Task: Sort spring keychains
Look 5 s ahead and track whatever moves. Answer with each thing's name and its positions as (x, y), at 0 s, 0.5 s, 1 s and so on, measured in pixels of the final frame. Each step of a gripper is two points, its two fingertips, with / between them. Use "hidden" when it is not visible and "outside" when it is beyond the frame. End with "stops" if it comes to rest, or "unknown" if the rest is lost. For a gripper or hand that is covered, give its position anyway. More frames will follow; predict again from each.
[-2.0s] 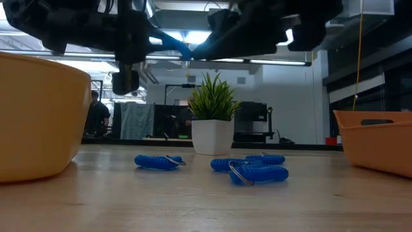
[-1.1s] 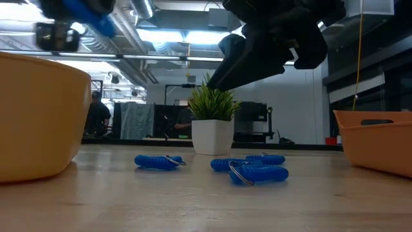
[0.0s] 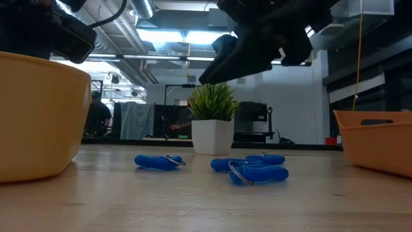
blue spring keychain: (265, 159) (265, 159) (265, 159) (265, 159) (261, 157) (267, 152) (242, 124) (221, 99) (210, 85) (214, 90) (214, 94)
robot's left gripper: (32, 107)/(39, 97) (106, 67)/(111, 53) (183, 30)/(184, 19) (190, 43)/(192, 34) (192, 48)/(194, 39) (191, 50)/(193, 41) (190, 84)/(199, 66) (214, 95)/(227, 66) (211, 101)/(225, 73) (211, 100)/(220, 83) (215, 93)/(217, 89)
robot's right gripper: (209, 82)/(201, 80) (221, 94)/(212, 95) (252, 123)/(244, 126) (264, 158)/(255, 158) (262, 171)/(260, 170) (264, 158)/(263, 158) (246, 130)/(245, 130) (219, 104)/(219, 104) (210, 89)/(210, 89) (213, 93)/(213, 93) (217, 96)/(216, 96)

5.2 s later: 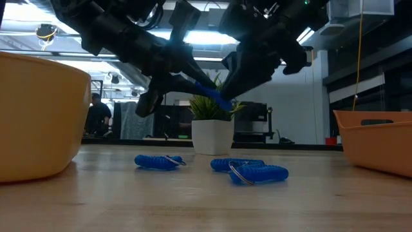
blue spring keychain: (214, 96) (211, 97) (206, 100) (180, 85) (161, 36) hidden (41, 6) (41, 19) (40, 43) (48, 51) hidden
robot's left gripper: (215, 93)/(217, 88) (214, 93)/(216, 89) (209, 102)/(211, 99) (184, 85)/(186, 83) (166, 38)/(167, 34) outside outside (42, 34)/(44, 27) (46, 54)/(48, 48) (56, 57)/(58, 50) (63, 64)/(67, 52)
robot's right gripper: (220, 99)/(218, 99) (223, 102)/(219, 101) (223, 102)/(219, 101) (223, 102)/(220, 102) (228, 107)/(225, 106) stops

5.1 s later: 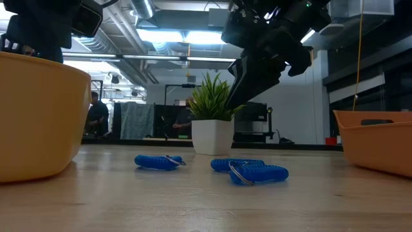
robot's left gripper: (62, 65)/(68, 52) (61, 67)/(69, 50) (81, 55)/(87, 37) (142, 10)/outside (170, 73)/(171, 59) (187, 60)/(189, 55) (188, 63)/(189, 59) (179, 93)/(179, 90) (168, 132)/(168, 130) (171, 137)/(171, 135) (174, 134)/(174, 131)
robot's right gripper: (229, 107)/(226, 107) (229, 107)/(226, 107) (241, 107)/(235, 109) (247, 109)/(241, 111) (261, 118)/(254, 120) (292, 120)/(281, 124) (272, 84)/(261, 90) outside/(304, 4) outside outside outside

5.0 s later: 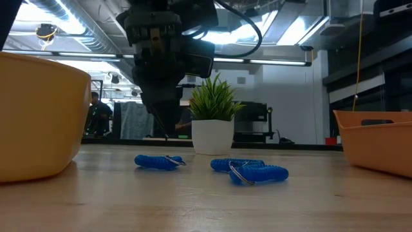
blue spring keychain: (159, 162) (159, 162) (159, 162) (159, 162) (159, 162) (159, 163) (161, 163) (164, 148) (175, 76) (178, 34) (174, 34)
robot's left gripper: (174, 134)/(174, 131) (171, 135)/(170, 130) (171, 137)/(169, 129) (170, 139)/(170, 131) (170, 140)/(173, 132) (163, 166)/(164, 161) (164, 171)/(163, 170) (175, 147)/(175, 147) (186, 55)/(186, 55) (175, 23)/(175, 23) (172, 23)/(172, 23)
robot's right gripper: outside outside outside/(393, 11) (365, 32)/(352, 38) (330, 58)/(325, 63) stops

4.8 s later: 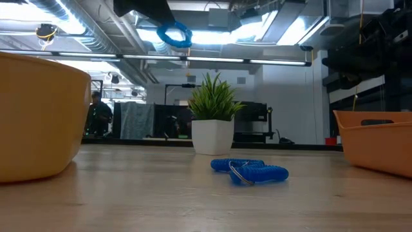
blue spring keychain: (174, 34) (174, 34) (134, 27) (101, 10) (66, 26) (33, 50) (44, 51) hidden hidden hidden hidden
robot's left gripper: (172, 24)/(172, 24) (171, 25)/(172, 25) (123, 37)/(123, 37) (98, 3)/(98, 3) (77, 23)/(77, 23) (35, 47)/(35, 46) (52, 50)/(53, 45) (62, 52)/(64, 45) (111, 19)/(113, 7) (171, 4)/outside (206, 61)/(206, 54)

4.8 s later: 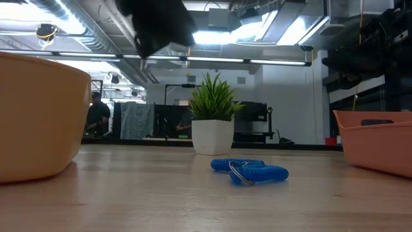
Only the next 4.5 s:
blue spring keychain: (238, 165) (238, 165) (238, 165) (238, 165) (238, 165) (238, 165) (238, 165) (236, 165) (223, 163) (211, 161)
robot's left gripper: (194, 38)/(195, 28) (224, 84)/(225, 80) (239, 122)/(241, 120) (239, 144)/(241, 142) (239, 144)/(244, 140) (236, 153)/(240, 150) (234, 163)/(238, 161) (230, 164)/(235, 163) (212, 168)/(214, 170) (202, 171)/(204, 173)

